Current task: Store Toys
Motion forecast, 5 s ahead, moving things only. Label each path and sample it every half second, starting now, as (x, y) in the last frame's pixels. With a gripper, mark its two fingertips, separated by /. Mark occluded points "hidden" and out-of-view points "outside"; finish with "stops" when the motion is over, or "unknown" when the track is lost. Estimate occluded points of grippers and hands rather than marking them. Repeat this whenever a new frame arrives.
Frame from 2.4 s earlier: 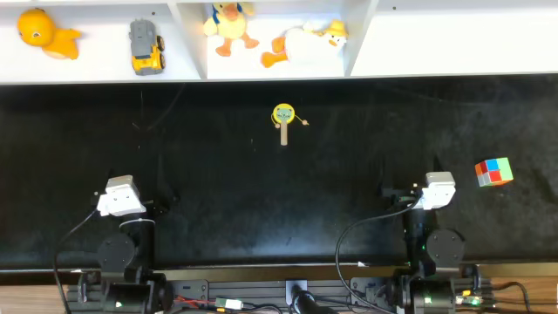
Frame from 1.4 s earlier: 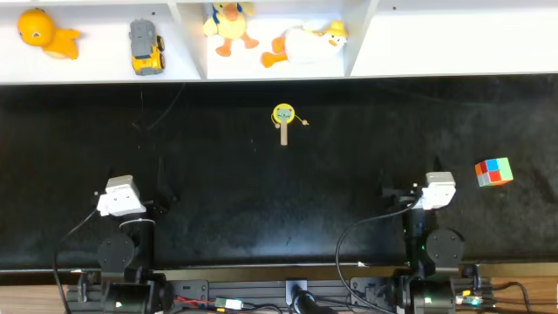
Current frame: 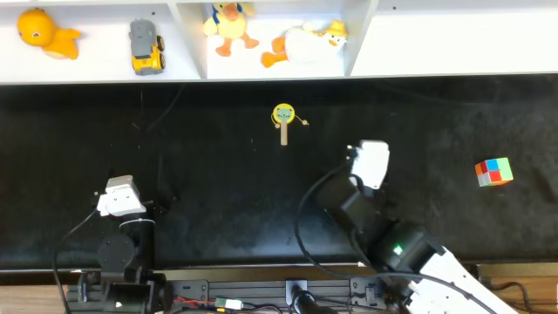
robot's right gripper: (332, 167)/(379, 169) (303, 159)/(347, 164) (288, 154)/(331, 160) (278, 156)/(319, 159) (270, 147)/(310, 146) (262, 142)/(301, 135) (265, 138)/(304, 134) (265, 140)/(304, 136) (266, 141)/(305, 137) (268, 140)/(299, 137) (278, 141)/(287, 140)

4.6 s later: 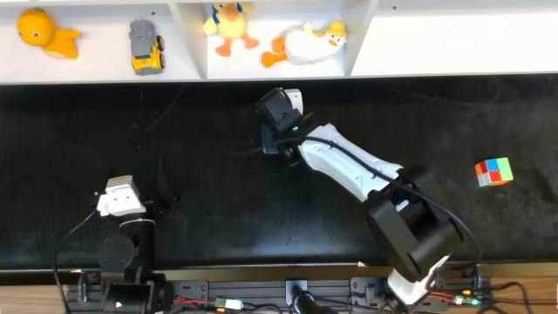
yellow rattle drum: hidden hidden hidden hidden hidden (383, 107) (400, 100) (410, 78) (413, 58) (408, 43) (404, 28)
robot's right gripper: (270, 140)/(296, 137) (279, 141)/(286, 141) (281, 143)/(285, 143) (303, 150)/(308, 149) (333, 158)/(337, 157) (369, 141)/(374, 141) (389, 132)/(394, 131) (405, 107)/(410, 107) (401, 89)/(406, 89) (393, 61)/(398, 60) (395, 44)/(399, 43)

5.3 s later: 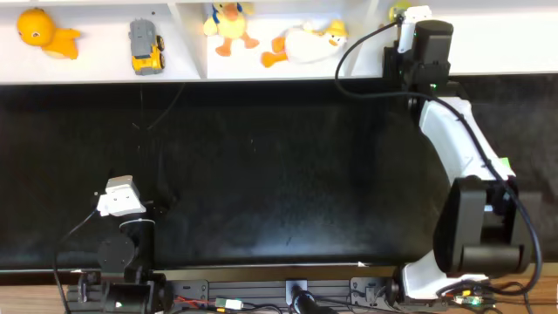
yellow rattle drum: (402, 19) (392, 25) (386, 29) stops
robot's right gripper: (396, 45)/(400, 44) (384, 49)/(390, 48) (382, 52)/(391, 51) (376, 67)/(401, 64) (380, 98)/(414, 94) (381, 140)/(426, 135) (385, 136)/(433, 132) (386, 136)/(434, 131) (413, 139)/(463, 140) (455, 170)/(506, 170) (464, 195)/(514, 188)

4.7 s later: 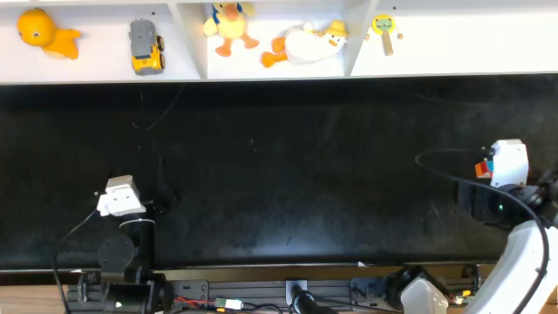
multicolored puzzle cube: (494, 172) (494, 172) (494, 172) (494, 172) (494, 172) (494, 172) (494, 172) (494, 172) (493, 172) (495, 160) (501, 141)
robot's right gripper: (452, 188)/(501, 184) (483, 196)/(535, 188) (483, 189)/(532, 180) (483, 185)/(528, 176) (484, 185)/(528, 180) (478, 174)/(521, 170) (478, 172)/(520, 172) (469, 171)/(510, 169) (481, 176)/(505, 176) (479, 172)/(500, 171) (485, 153)/(508, 151)

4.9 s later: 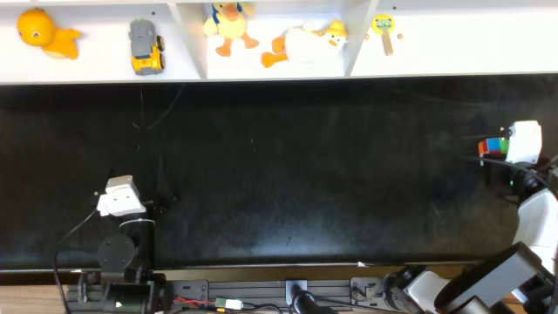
multicolored puzzle cube: (496, 150) (512, 103) (509, 66) (499, 52) (487, 45) (484, 42) (481, 40) stops
robot's right gripper: (484, 158)/(507, 156) (505, 110)/(531, 105) (501, 70)/(527, 63) (482, 62)/(505, 54) (472, 54)/(495, 45) (473, 49)/(496, 41) (470, 45)/(493, 39) (469, 46)/(492, 41) (470, 46)/(492, 42) (460, 48)/(502, 40) (458, 53)/(504, 45)

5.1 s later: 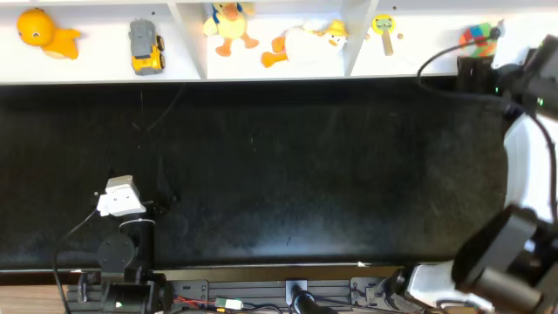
robot's right gripper: (458, 58)/(505, 49) (431, 90)/(481, 79) (371, 108)/(416, 93) (358, 133)/(404, 122) (363, 150)/(409, 143) (361, 165)/(406, 158) (368, 162)/(414, 155) (385, 157)/(433, 156) (377, 160)/(426, 153) stops

